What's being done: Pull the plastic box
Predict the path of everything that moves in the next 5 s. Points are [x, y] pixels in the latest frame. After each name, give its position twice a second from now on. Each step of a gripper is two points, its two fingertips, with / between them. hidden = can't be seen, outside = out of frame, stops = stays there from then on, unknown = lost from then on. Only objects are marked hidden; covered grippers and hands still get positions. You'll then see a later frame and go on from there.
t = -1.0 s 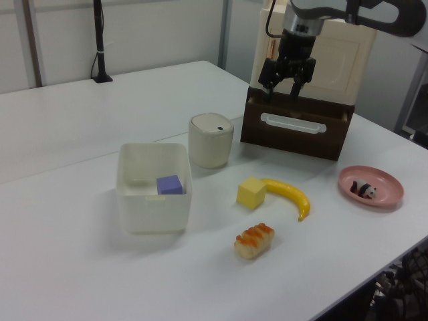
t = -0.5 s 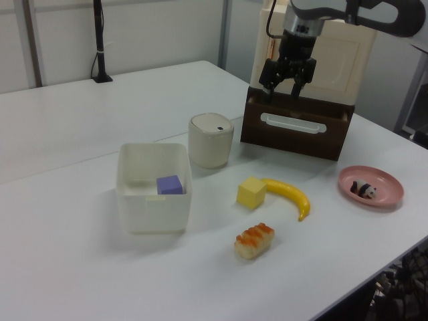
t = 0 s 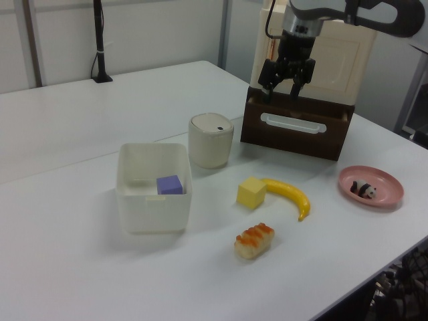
translucent white plastic box: [154, 187] [154, 187] [154, 187] [154, 187] [154, 187] [154, 187] [154, 187] [154, 187] [154, 187] [154, 187] [165, 188]
gripper: [292, 100]/[266, 103] [292, 99]/[266, 103] [292, 99]/[266, 102] [291, 99]/[266, 103] [284, 101]/[259, 105] [260, 108]/[246, 119] [219, 122]/[215, 138] [183, 143]/[179, 162] [174, 160]/[173, 180] [177, 162]/[178, 183] [193, 162]/[195, 184]

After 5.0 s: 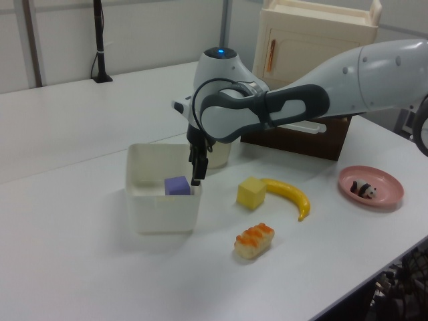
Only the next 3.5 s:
translucent white plastic box: [164, 188] [177, 188] [194, 189] [199, 189] stops
purple cube: [177, 189] [190, 190] [206, 191] [211, 192] stops
gripper: [192, 162]/[194, 184] [205, 171]/[207, 192] [223, 173]/[226, 193] [227, 165]/[227, 186] [253, 124]/[234, 138] [299, 93]/[270, 99] [325, 89]/[297, 95] [315, 91]/[290, 98]

